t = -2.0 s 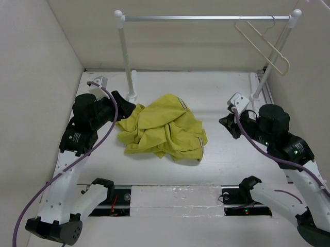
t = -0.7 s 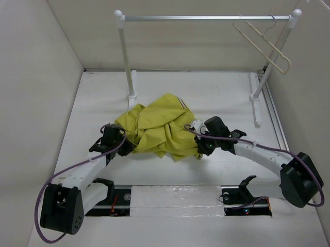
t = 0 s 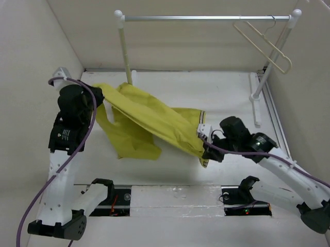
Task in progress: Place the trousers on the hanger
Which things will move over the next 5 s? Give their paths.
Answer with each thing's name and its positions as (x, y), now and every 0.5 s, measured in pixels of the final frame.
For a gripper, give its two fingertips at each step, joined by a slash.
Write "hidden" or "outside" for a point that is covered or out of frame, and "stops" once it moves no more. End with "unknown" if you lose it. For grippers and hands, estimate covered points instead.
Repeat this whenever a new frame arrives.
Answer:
yellow-green trousers: (148, 125) (149, 138) (147, 139) (162, 137) (191, 132) (189, 126) (183, 115) (183, 115) (187, 123) (191, 133) (193, 136)
robot's left gripper: (98, 89)/(99, 88) (88, 110)/(89, 109) (93, 117)/(94, 116) (105, 119)/(106, 118) (136, 130)/(137, 130) (141, 126)/(142, 126) (145, 81)/(146, 81) (142, 65)/(144, 65) (119, 116)/(136, 112) (113, 122)/(129, 113) (127, 138)/(128, 138)
robot's right gripper: (204, 156)/(204, 156) (202, 150)/(209, 139) (198, 128)/(210, 122) (208, 123)/(208, 123) (238, 107)/(252, 106) (182, 164)/(189, 150) (195, 159)/(195, 159) (223, 135)/(223, 135) (241, 151)/(241, 151) (218, 143)/(218, 143) (173, 155)/(176, 148)

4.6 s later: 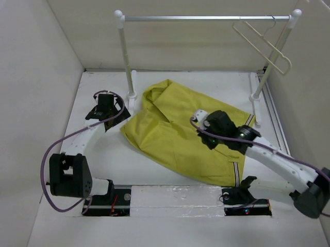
yellow-green trousers: (191, 134) (193, 137) (195, 139) (195, 141) (194, 140) (180, 138) (172, 139) (171, 143) (174, 143) (191, 142) (200, 142)
robot's left gripper: (112, 125)/(128, 116) (128, 144)/(128, 143) (114, 130)/(127, 121) (132, 121)/(145, 116) (139, 114)/(140, 114) (112, 69)/(114, 69) (104, 92)/(106, 91) (91, 95)/(107, 85) (143, 119)/(158, 117) (143, 116)/(156, 115) (137, 124)/(145, 123)
robot's right gripper: (203, 141)/(203, 141) (172, 160)/(175, 153) (191, 180)/(194, 172) (178, 157)/(182, 149) (187, 154)/(193, 147) (187, 157)/(192, 151) (200, 155)/(207, 149) (226, 129)/(239, 127) (229, 130)/(232, 130) (257, 130)/(257, 130) (243, 123)/(243, 123)

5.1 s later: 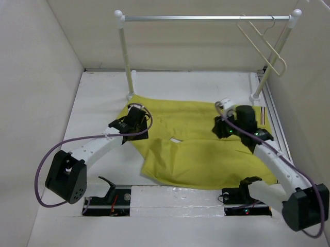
yellow-green trousers: (201, 142) (201, 142) (202, 142) (203, 142) (203, 142) (204, 141) (199, 140) (199, 140) (199, 140) (192, 138) (192, 135)
robot's left gripper: (136, 136)/(145, 136) (136, 142)/(146, 139) (146, 136)/(155, 136) (161, 142)/(170, 144) (162, 139)/(163, 139) (117, 111)/(118, 110) (70, 105)/(83, 92) (145, 142)/(161, 141) (169, 152)/(171, 152) (145, 123)/(146, 123) (177, 125)/(183, 124)
robot's right gripper: (212, 130)/(218, 127) (158, 143)/(161, 136) (173, 179)/(174, 174) (180, 182)/(182, 174) (180, 178)/(183, 170) (182, 170)/(186, 162) (183, 167)/(185, 159) (179, 152)/(181, 145) (202, 152)/(207, 147) (206, 148)/(211, 145) (211, 144)/(217, 142)

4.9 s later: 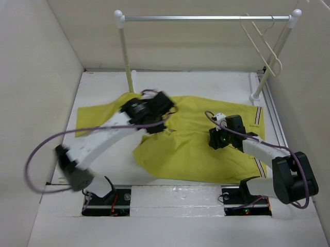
yellow-green trousers: (190, 136) (197, 134) (196, 134) (196, 134) (196, 134) (189, 138) (183, 141) stops
robot's left gripper: (160, 130)/(161, 130) (169, 133)/(188, 131) (148, 138)/(162, 129) (151, 135)/(161, 130) (151, 130)/(152, 129) (95, 127)/(96, 126) (47, 154)/(53, 131) (91, 125)/(102, 109) (86, 115)/(96, 102) (85, 117)/(92, 105) (89, 117)/(94, 107)
robot's right gripper: (209, 144)/(215, 142) (224, 139)/(230, 137) (209, 145)/(214, 140) (201, 151)/(206, 146) (201, 155)/(206, 150) (203, 154)/(208, 150) (204, 156)/(209, 152) (207, 145)/(207, 144) (216, 141)/(222, 138) (248, 131)/(261, 134) (252, 129)/(261, 133)

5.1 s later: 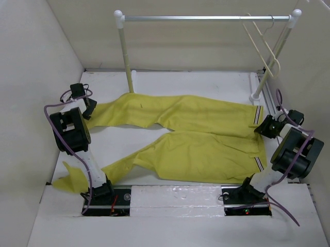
yellow-green trousers: (183, 141) (189, 141) (192, 140) (193, 140) (193, 141) (193, 137) (194, 133) stops
robot's left gripper: (90, 116)/(94, 108) (92, 111)/(93, 110) (88, 109)/(92, 102) (91, 137)/(101, 125) (90, 134)/(99, 123) (93, 129)/(98, 124) (95, 127)/(102, 121) (92, 128)/(100, 123) (96, 121)/(103, 117) (98, 122)/(103, 120) (94, 118)/(95, 117)
robot's right gripper: (255, 130)/(257, 131) (270, 119)/(270, 119) (253, 112)/(259, 113) (162, 152)/(164, 146) (136, 162)/(136, 157) (137, 156)/(137, 156) (138, 140)/(139, 136) (151, 146)/(151, 144) (156, 168)/(156, 164) (156, 162)/(156, 157) (181, 142)/(183, 139)

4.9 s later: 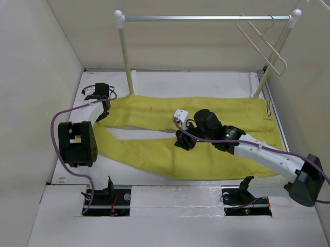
yellow-green trousers: (194, 133) (195, 133) (191, 131) (190, 135) (191, 137) (191, 136) (192, 136) (191, 132) (190, 123) (189, 115) (188, 113)
robot's left gripper: (96, 120)/(97, 120) (78, 109)/(79, 108) (60, 106)/(61, 104) (98, 116)/(99, 115) (100, 118)/(102, 117) (91, 113)/(93, 112) (84, 113)/(85, 112) (93, 111)/(94, 110) (79, 110)/(81, 110) (72, 87)/(73, 86) (78, 90)/(79, 89)
robot's right gripper: (174, 144)/(176, 140) (220, 137)/(220, 137) (240, 138)/(246, 138) (278, 157)/(283, 160) (277, 170)/(281, 175) (273, 171)/(276, 176) (275, 174)/(275, 174) (289, 144)/(289, 144) (289, 109)/(289, 109) (272, 100)/(272, 100) (269, 95)/(269, 95)

